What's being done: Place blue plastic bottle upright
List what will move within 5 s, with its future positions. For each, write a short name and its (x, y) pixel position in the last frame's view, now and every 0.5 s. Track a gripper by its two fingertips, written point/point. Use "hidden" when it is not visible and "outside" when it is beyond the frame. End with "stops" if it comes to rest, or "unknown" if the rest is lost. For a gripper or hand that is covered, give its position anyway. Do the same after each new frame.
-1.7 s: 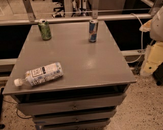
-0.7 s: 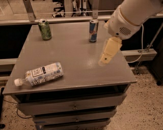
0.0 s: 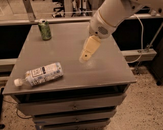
clear plastic bottle with blue label: (41, 75) (41, 75) (41, 75) (41, 75) (41, 75) (41, 75) (41, 75) (41, 75) (41, 75) (44, 69) (47, 63)
robot gripper with yellow fingers: (82, 61)/(88, 27) (70, 65)/(76, 33) (58, 66)/(64, 37) (47, 67)/(52, 40) (40, 71)/(45, 44) (37, 77)/(40, 49) (35, 82)/(37, 55) (34, 86)/(36, 60) (35, 87)/(35, 65) (38, 79)/(39, 62) (42, 71)/(43, 59)

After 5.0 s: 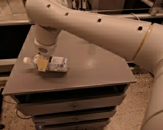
clear plastic bottle with blue label: (47, 63) (53, 53) (59, 42) (65, 34) (67, 31) (68, 30) (78, 30) (91, 30) (99, 32) (104, 35) (106, 38)
robot gripper with yellow fingers: (42, 71)/(43, 59) (47, 59)/(50, 47) (52, 47)/(57, 35) (56, 38)/(63, 26) (59, 36)/(66, 24) (61, 35)/(67, 23) (70, 35)/(76, 23) (83, 34)/(90, 24) (92, 34)/(100, 25) (99, 37)/(106, 28) (101, 41)/(107, 32)

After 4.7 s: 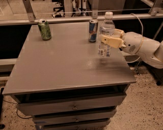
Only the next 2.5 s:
clear plastic bottle with blue label: (106, 36) (106, 39) (105, 43) (105, 46) (105, 47) (105, 48)
robot gripper with yellow fingers: (101, 38)/(107, 29) (101, 42)/(107, 33) (101, 46)/(107, 36) (101, 49)/(107, 39) (101, 50)/(107, 40) (102, 57)/(107, 39)

